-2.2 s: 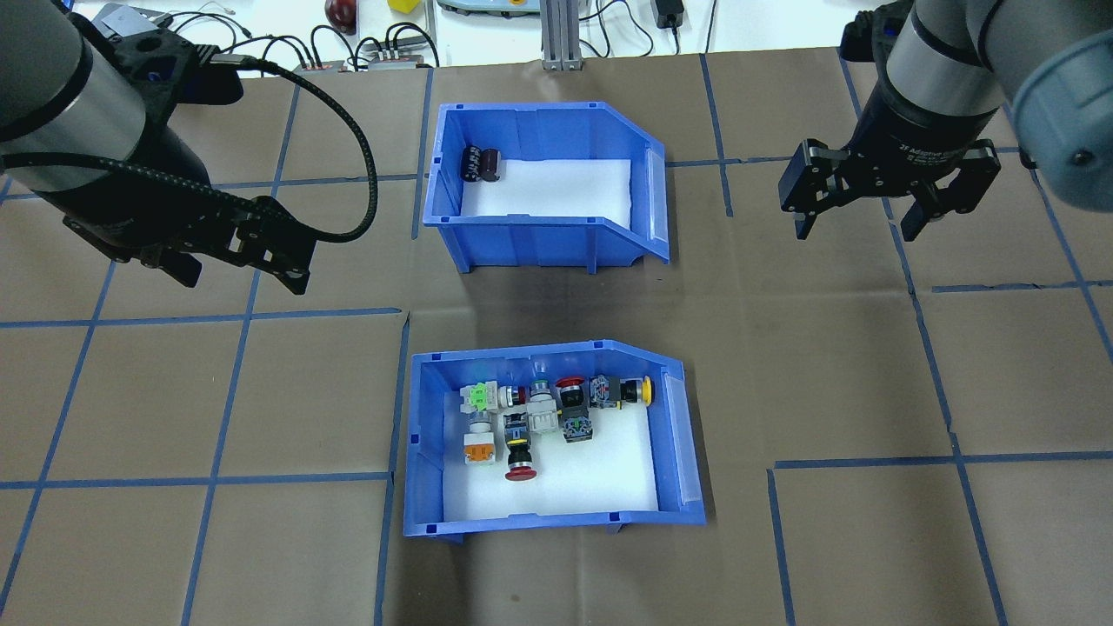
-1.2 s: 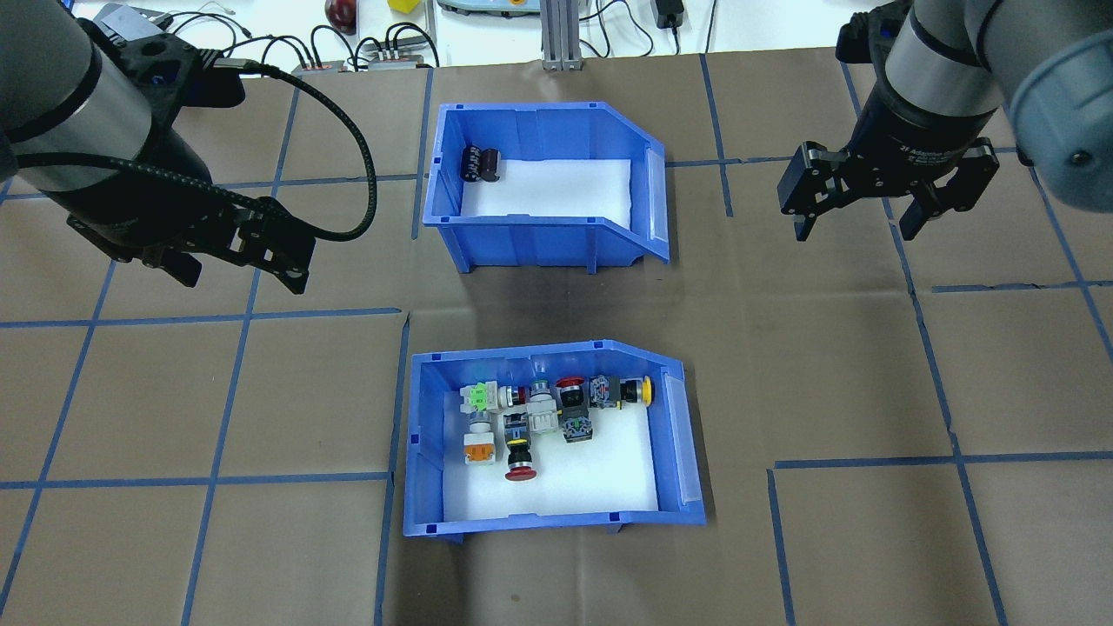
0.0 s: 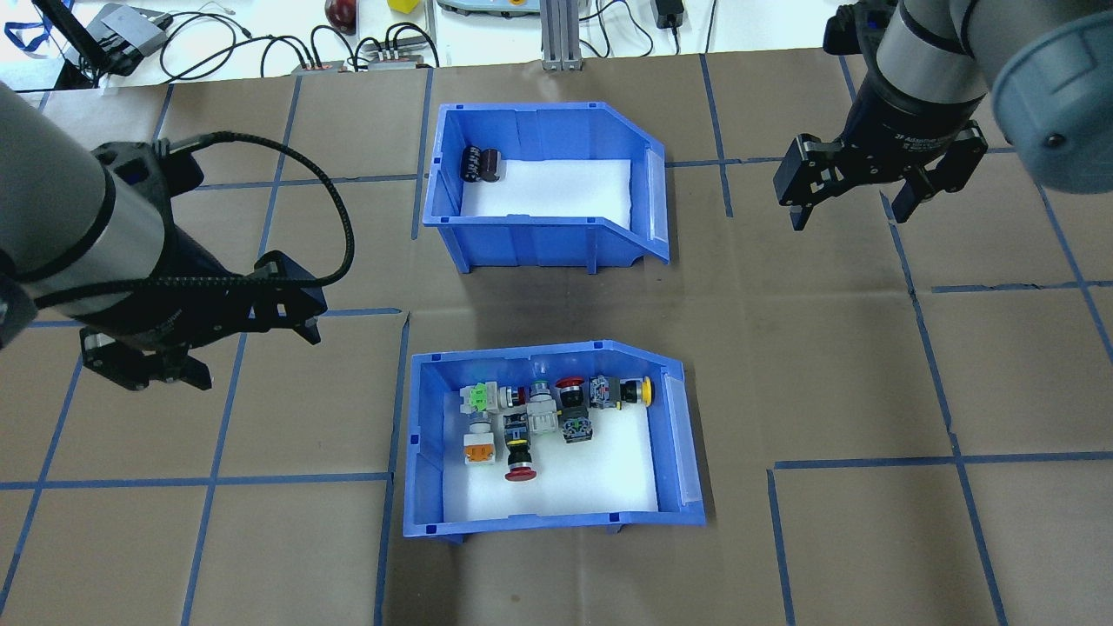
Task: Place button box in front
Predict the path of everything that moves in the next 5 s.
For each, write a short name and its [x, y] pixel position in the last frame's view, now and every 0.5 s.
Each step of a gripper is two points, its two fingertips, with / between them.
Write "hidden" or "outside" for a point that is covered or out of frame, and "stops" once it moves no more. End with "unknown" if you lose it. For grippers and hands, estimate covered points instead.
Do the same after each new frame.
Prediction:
blue bin with dark capacitors: [546, 184] [546, 184] [546, 184] [546, 184] [546, 184] [546, 184] [546, 184] [546, 184] [546, 184] [545, 179] [572, 151]
robot's left gripper: [222, 410]/[317, 355] [291, 515]/[357, 426] [392, 550]/[416, 454] [491, 557]/[497, 467] [510, 571]/[511, 484] [518, 564]/[518, 489] [531, 553]/[531, 510] [539, 537]/[539, 534] [543, 532]/[543, 532] [525, 523]/[525, 523] [516, 518]/[516, 518]
robot's right gripper: [797, 217]/[888, 206] [779, 165]/[861, 145] [745, 142]/[804, 105] [690, 123]/[721, 74] [606, 161]/[616, 108] [531, 212]/[526, 156] [503, 253]/[495, 200] [524, 255]/[517, 204] [526, 246]/[524, 227] [520, 234]/[520, 230] [544, 187]/[544, 184]

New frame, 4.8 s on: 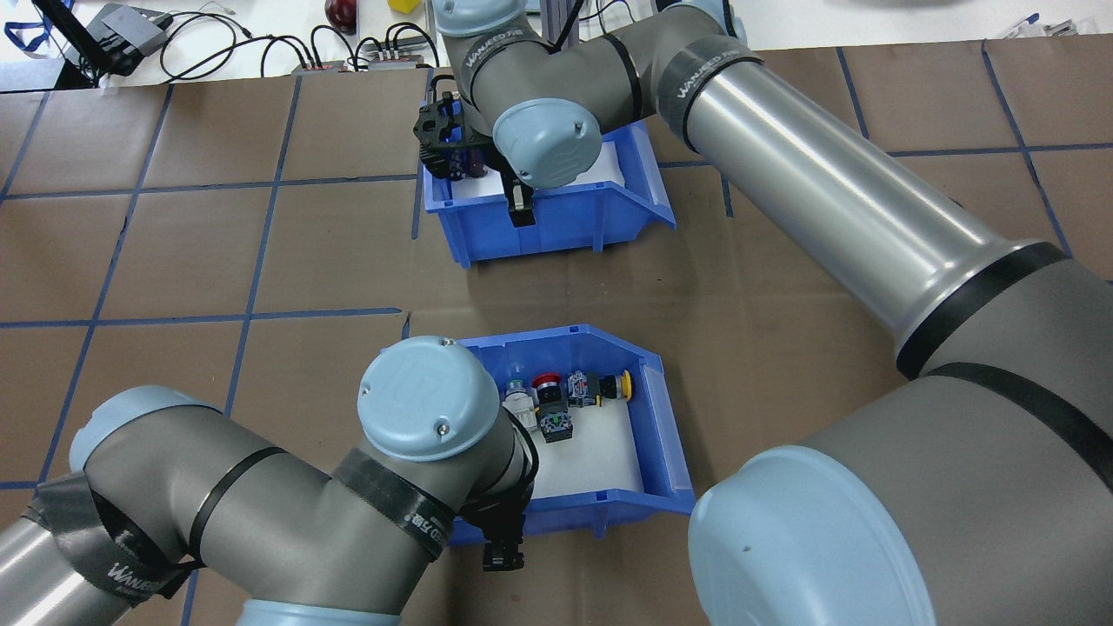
blue bin with push buttons: [537, 435] [530, 421] [492, 348] [521, 246] [548, 198] [558, 191] [560, 196] [554, 202] stops
blue bin with dark capacitors: [544, 170] [636, 116] [778, 76] [864, 100] [916, 128] [930, 159] [927, 194] [926, 223] [921, 246] [856, 308] [792, 343]
robot's left gripper: [517, 519]/[517, 519] [508, 516]/[508, 516] [464, 429]/[464, 429] [487, 311]/[487, 311] [526, 256]/[526, 255] [538, 250]/[539, 244] [539, 261]/[542, 228] [535, 258]/[540, 212] [489, 257]/[514, 191] [378, 261]/[460, 220] [290, 246]/[384, 249]
robot's right gripper: [526, 210]/[526, 207] [621, 143]/[621, 140] [770, 103]/[769, 100] [875, 119]/[873, 115] [926, 161]/[925, 157] [944, 201]/[942, 196] [940, 233]/[938, 228] [935, 271]/[933, 265] [924, 314]/[922, 308] [858, 365]/[856, 358] [771, 407]/[770, 399]

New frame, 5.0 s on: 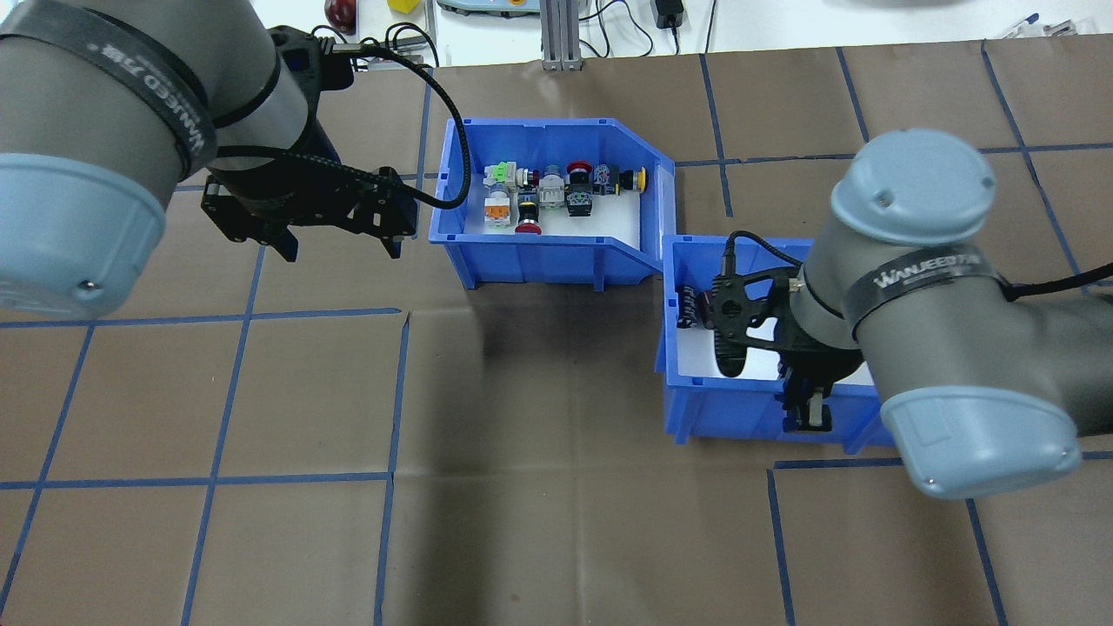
blue bin with dark capacitors: [800, 341] [682, 366] [640, 387] [631, 396] stops
robot's left gripper: [294, 249]/[388, 249] [268, 233]/[359, 246] [263, 236]/[356, 247] [261, 238]/[354, 250] [260, 238]/[352, 250] [259, 238]/[351, 249] [259, 238]/[351, 250] [259, 240]/[351, 251] [261, 248]/[353, 259] stops
robot's right gripper: [777, 405]/[776, 397] [671, 435]/[672, 427] [605, 461]/[605, 453] [603, 494]/[604, 430] [604, 504]/[605, 422] [615, 483]/[620, 397] [692, 395]/[718, 316] [783, 320]/[841, 260] [801, 261]/[886, 230] [780, 222]/[871, 216] [779, 219]/[870, 216]

